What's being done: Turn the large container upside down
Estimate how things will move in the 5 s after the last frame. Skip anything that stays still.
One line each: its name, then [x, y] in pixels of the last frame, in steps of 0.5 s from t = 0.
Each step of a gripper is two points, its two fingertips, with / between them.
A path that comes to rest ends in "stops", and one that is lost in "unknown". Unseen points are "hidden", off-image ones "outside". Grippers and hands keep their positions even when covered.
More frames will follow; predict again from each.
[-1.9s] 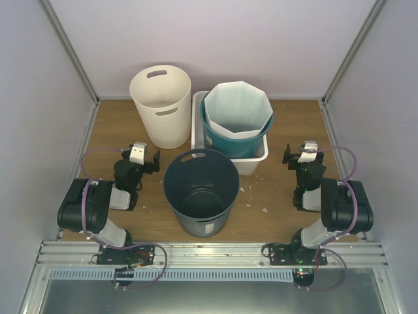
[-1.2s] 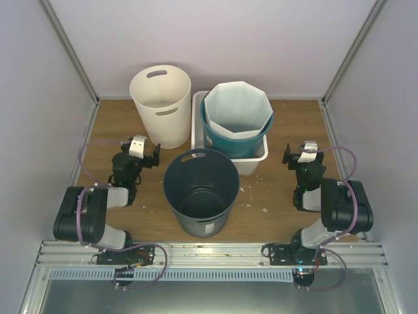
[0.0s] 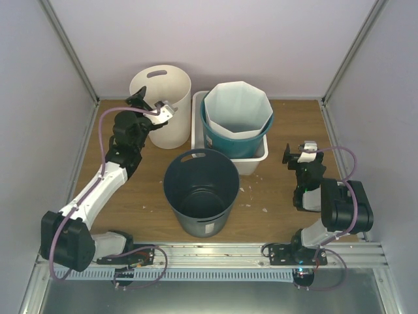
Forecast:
cream round bin with handles: [163, 107] [163, 105] [163, 105] [162, 105] [160, 104] [158, 106] [158, 114] [157, 115] [158, 111] [161, 108] [163, 102]
robot's left gripper: [145, 88]/[163, 107] [165, 88]/[177, 106] [163, 90]/[173, 108] [164, 92]/[170, 106] [161, 93]/[165, 102] [148, 88]/[153, 96] [141, 83]/[145, 87] [136, 80]/[144, 88] [135, 82]/[144, 88] [139, 83]/[147, 89] [141, 82]/[150, 87]

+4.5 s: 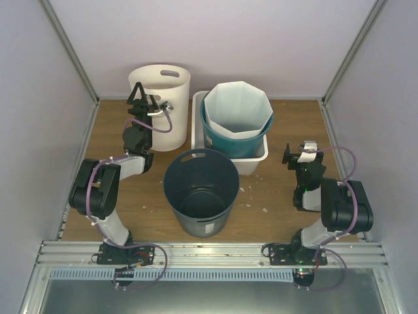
cream round bin with handles: [161, 107] [163, 102] [166, 96] [167, 91] [167, 90] [166, 90] [165, 92] [163, 91] [157, 84] [149, 87] [140, 101]
robot's left gripper: [139, 83]/[147, 89] [141, 81]/[150, 87] [148, 84]/[156, 91] [150, 79]/[157, 85] [149, 76]/[155, 81] [149, 71]/[154, 75] [151, 73]/[154, 76] [152, 75]/[153, 76] [139, 62]/[140, 63] [106, 48]/[110, 50] [96, 80]/[100, 81]

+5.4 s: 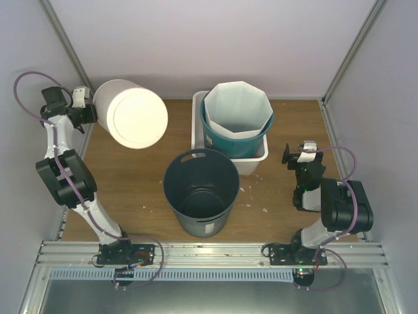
cream round bin with handles: [130, 113] [130, 100] [138, 103] [147, 106] [155, 100] [162, 94] [169, 89] stops
robot's left gripper: [98, 111]/[101, 111] [125, 123]/[126, 121] [133, 137]/[134, 135] [136, 136]/[138, 134] [147, 126]/[148, 123] [147, 125]/[154, 117] [134, 126]/[145, 120] [112, 98]/[132, 105] [161, 120]/[174, 136] [198, 121]/[204, 138] [197, 150]/[198, 160]
robot's right gripper: [288, 144]/[312, 144] [288, 144]/[312, 144] [288, 144]/[312, 144] [288, 144]/[312, 144] [287, 144]/[312, 144] [287, 144]/[312, 144] [287, 144]/[312, 144] [304, 110]/[333, 113] [276, 134]/[295, 132] [256, 171]/[269, 169] [256, 177]/[268, 175]

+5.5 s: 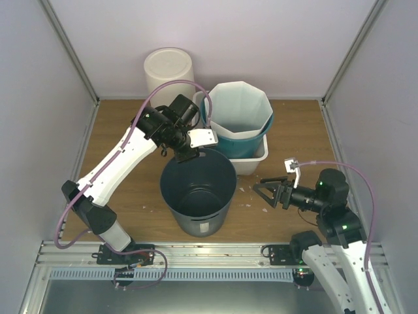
dark grey bin with handles: [199, 192] [194, 185] [187, 178] [182, 175] [180, 173] [181, 173] [182, 173] [184, 173] [188, 170] [189, 150] [196, 119]
robot's left gripper: [196, 153]/[196, 154] [177, 149]/[178, 149] [165, 147]/[165, 147] [152, 146]/[152, 146] [153, 147]/[153, 147] [153, 147]/[153, 147] [153, 148]/[153, 148] [155, 148]/[155, 148] [148, 147]/[160, 152] [133, 120]/[153, 134] [80, 81]/[119, 94]
robot's right gripper: [254, 187]/[261, 182] [254, 191]/[255, 186] [237, 193]/[233, 191] [215, 180]/[213, 177] [204, 173]/[204, 174] [200, 170]/[198, 172] [189, 168]/[187, 169] [189, 168]/[188, 168] [186, 166]/[186, 165] [171, 184]/[172, 183] [174, 152]/[175, 148]

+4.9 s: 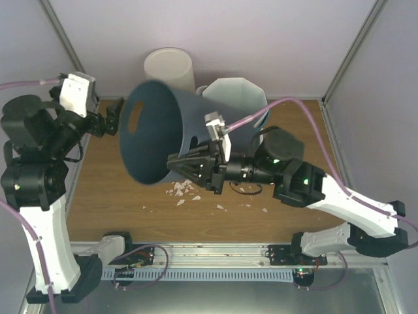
dark grey bin with handles: [189, 133] [303, 90] [366, 81] [370, 86] [356, 96] [336, 105] [328, 98] [317, 84] [315, 86] stops
robot's left gripper: [86, 84]/[123, 98] [102, 78]/[133, 88] [119, 75]/[145, 86] [123, 79]/[149, 91] [128, 81]/[152, 95] [132, 89]/[154, 102] [136, 97]/[157, 109] [138, 98]/[158, 110] [140, 96]/[160, 109] [162, 85]/[180, 110] [164, 87]/[184, 106]
robot's right gripper: [169, 163]/[170, 159] [229, 92]/[235, 88] [305, 69]/[311, 68] [305, 82]/[310, 81] [297, 110]/[301, 109] [290, 128]/[293, 127] [287, 128]/[290, 126] [284, 123]/[293, 114] [280, 128]/[290, 119] [282, 137]/[301, 126] [298, 103]/[321, 98]

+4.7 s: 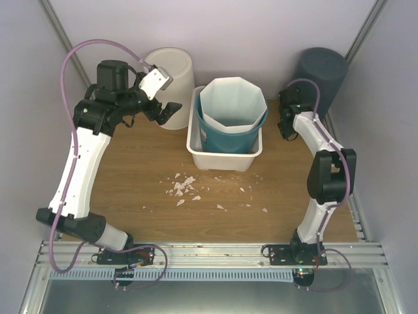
white octagonal bin: [232, 111] [232, 111] [231, 111] [230, 111] [230, 108] [232, 99] [236, 79] [243, 73] [245, 76] [280, 69] [276, 84]
teal bin: [230, 120] [230, 120] [230, 120] [229, 120] [227, 120] [224, 120] [227, 110] [228, 108] stops
robot's left gripper: [162, 84]/[181, 106] [164, 88]/[184, 106] [164, 90]/[183, 108] [163, 91]/[183, 109] [161, 91]/[182, 109] [160, 61]/[184, 80] [151, 72]/[169, 81] [169, 84]/[176, 91] [177, 93]/[175, 96] [169, 81]/[178, 90] [193, 93]/[207, 112]
robot's right gripper: [291, 132]/[313, 123] [293, 85]/[315, 83] [253, 100]/[268, 96] [253, 103]/[261, 101] [260, 95]/[260, 95] [265, 79]/[266, 79] [273, 57]/[274, 57] [283, 51]/[284, 51] [283, 56]/[284, 55] [326, 55]/[327, 55] [317, 72]/[318, 72]

